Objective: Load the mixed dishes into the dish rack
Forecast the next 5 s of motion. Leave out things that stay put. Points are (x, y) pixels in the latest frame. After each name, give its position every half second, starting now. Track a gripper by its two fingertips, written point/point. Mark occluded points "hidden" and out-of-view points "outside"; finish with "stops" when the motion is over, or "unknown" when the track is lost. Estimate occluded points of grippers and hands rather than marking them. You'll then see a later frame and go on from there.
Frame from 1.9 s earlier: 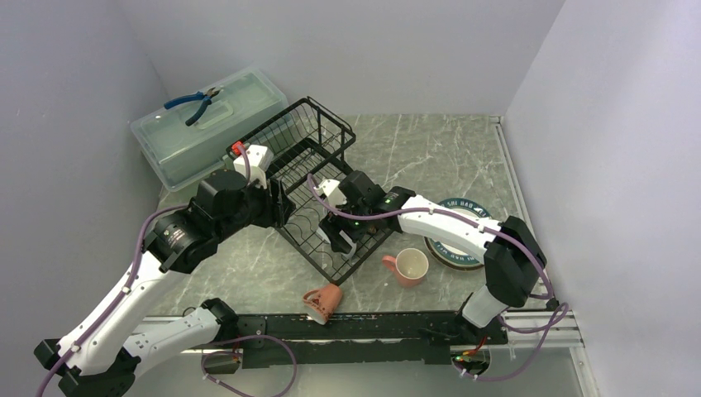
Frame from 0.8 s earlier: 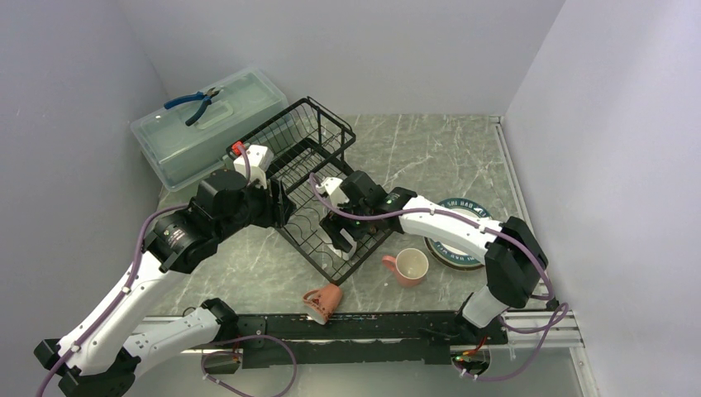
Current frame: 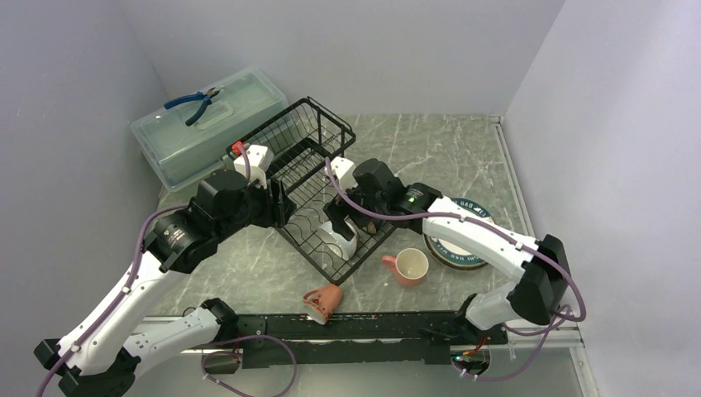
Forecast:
robot's left gripper: (276, 200)/(295, 204) (278, 201)/(299, 206) (282, 198)/(308, 205) (291, 198)/(318, 208) (296, 187)/(324, 193) (265, 177)/(294, 173) (238, 181)/(268, 166) (230, 179)/(254, 163) (246, 175)/(263, 164) (250, 173)/(260, 168) (252, 172)/(258, 169)
robot's right gripper: (334, 229)/(354, 205) (346, 225)/(369, 203) (377, 224)/(406, 209) (413, 216)/(445, 214) (403, 203)/(435, 204) (391, 186)/(422, 185) (389, 186)/(419, 183) stops

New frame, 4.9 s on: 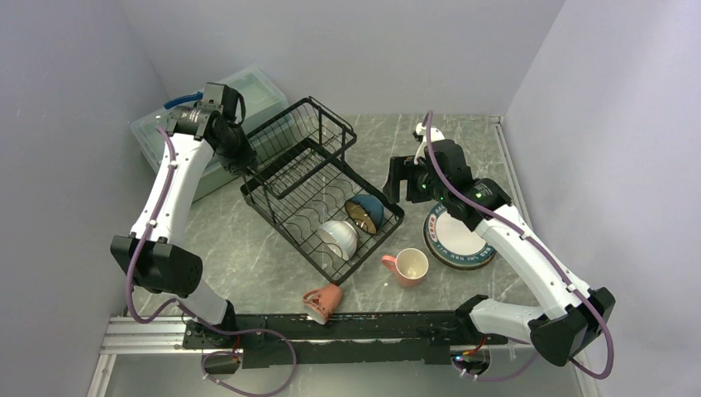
white bowl: (337, 238) (338, 236) (340, 234) (330, 234) (316, 237) (306, 233) (298, 228) stops
blue bowl: (365, 213) (368, 213) (371, 213) (366, 222) (355, 233) (346, 236) (338, 237) stops
robot's left gripper: (252, 172)/(258, 169) (255, 167)/(261, 164) (265, 154)/(271, 152) (280, 141)/(285, 139) (281, 131)/(286, 130) (287, 122)/(292, 121) (293, 116)/(297, 117) (293, 116)/(299, 117) (286, 121)/(300, 125) (258, 126)/(277, 130) (243, 176)/(265, 177)
robot's right gripper: (385, 189)/(414, 185) (385, 189)/(414, 185) (388, 194)/(418, 190) (397, 209)/(426, 205) (399, 220)/(427, 216) (400, 223)/(428, 219) (399, 225)/(427, 221) (393, 230)/(420, 225) (380, 246)/(404, 235) (368, 263)/(390, 247) (334, 296)/(356, 270)

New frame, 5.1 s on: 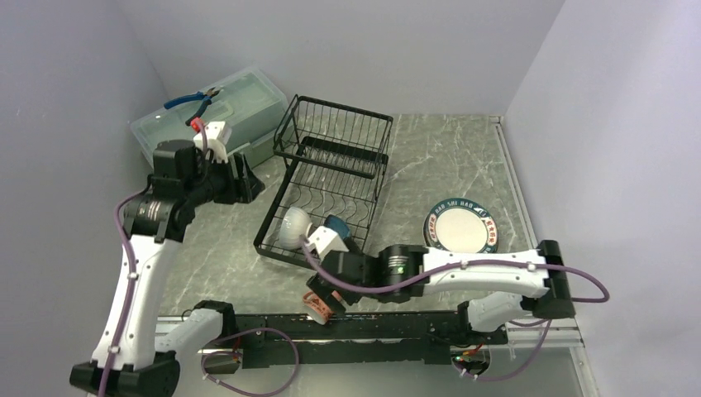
small salmon mug: (323, 303) (323, 303) (323, 303) (324, 302) (326, 298) (329, 294) (333, 291) (336, 287) (361, 259) (386, 230) (400, 219)
robot's left gripper: (242, 183)/(264, 184) (235, 204)/(257, 205) (232, 215)/(254, 216) (228, 217)/(251, 218) (227, 218)/(250, 218) (226, 218)/(248, 219) (225, 217)/(248, 217) (227, 214)/(250, 214) (231, 210)/(254, 210) (238, 198)/(260, 199) (247, 192)/(267, 192)
robot's right gripper: (329, 299)/(351, 273) (312, 315)/(330, 288) (309, 323)/(322, 298) (316, 314)/(326, 295) (321, 304)/(326, 296) (330, 293)/(334, 289) (341, 283)/(341, 283) (357, 277)/(357, 277) (388, 246)/(389, 246) (413, 217)/(414, 217) (415, 219)/(416, 218)

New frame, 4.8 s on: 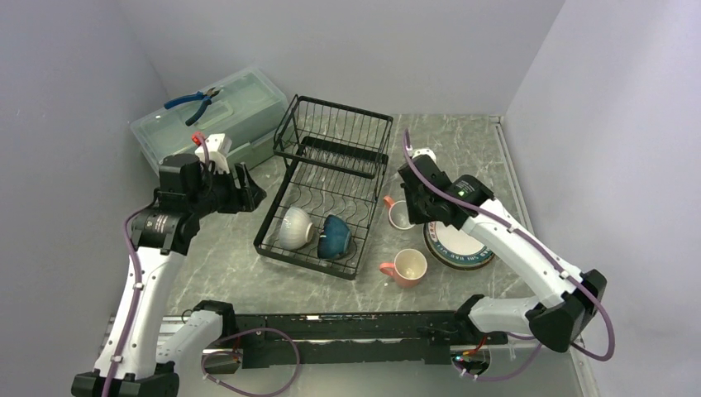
small salmon mug: (401, 214) (400, 227) (396, 241) (390, 253) (385, 258) (388, 259) stops
robot's left gripper: (244, 192)/(265, 192) (253, 191)/(272, 191) (258, 193)/(277, 193) (260, 193)/(278, 193) (260, 193)/(279, 193) (261, 191)/(280, 191) (261, 190)/(280, 190) (258, 198)/(277, 196) (263, 229)/(281, 218) (270, 258)/(283, 244) (281, 274)/(294, 258)
robot's right gripper: (416, 214)/(416, 214) (414, 225)/(414, 225) (411, 240)/(411, 240) (403, 252)/(404, 252) (397, 259)/(398, 259) (400, 258)/(400, 258) (401, 258)/(406, 257) (393, 245)/(408, 242) (395, 234)/(419, 229) (396, 229)/(423, 224) (397, 231)/(425, 225)

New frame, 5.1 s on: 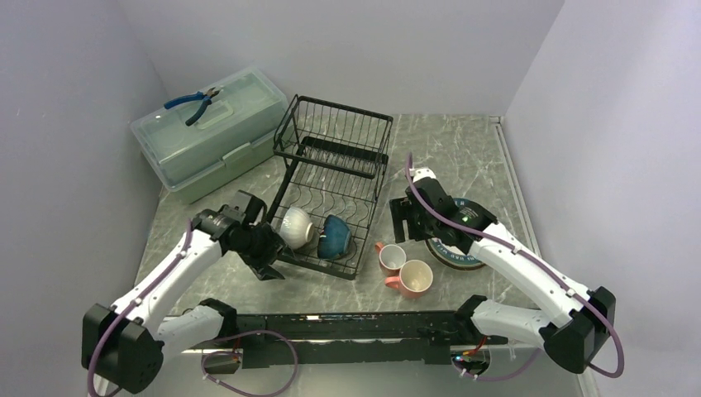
black wire dish rack: (326, 184) (325, 184) (324, 184) (322, 184) (321, 184) (319, 184) (318, 184) (316, 184) stops
white bowl: (296, 228) (292, 226) (289, 225) (285, 223) (282, 221) (278, 219) (275, 218) (271, 216) (268, 214) (265, 212) (261, 211)
blue bowl: (334, 237) (329, 236) (325, 236) (320, 236) (316, 235) (311, 235) (307, 234) (302, 234) (297, 234) (293, 233) (288, 233)
robot's left gripper: (283, 276)/(297, 260) (288, 271)/(299, 256) (296, 266)/(305, 255) (299, 265)/(305, 258) (296, 269)/(302, 260) (295, 269)/(302, 259) (300, 263)/(301, 261) (283, 264)/(284, 262) (271, 257)/(272, 256) (262, 252)/(264, 251) (253, 249)/(255, 248)
robot's right gripper: (397, 232)/(425, 226) (396, 235)/(424, 229) (394, 235)/(421, 229) (393, 238)/(420, 231) (392, 238)/(419, 231) (392, 238)/(419, 231) (392, 239)/(419, 232) (391, 239)/(418, 232) (389, 233)/(416, 226) (379, 202)/(407, 194) (373, 149)/(401, 143)

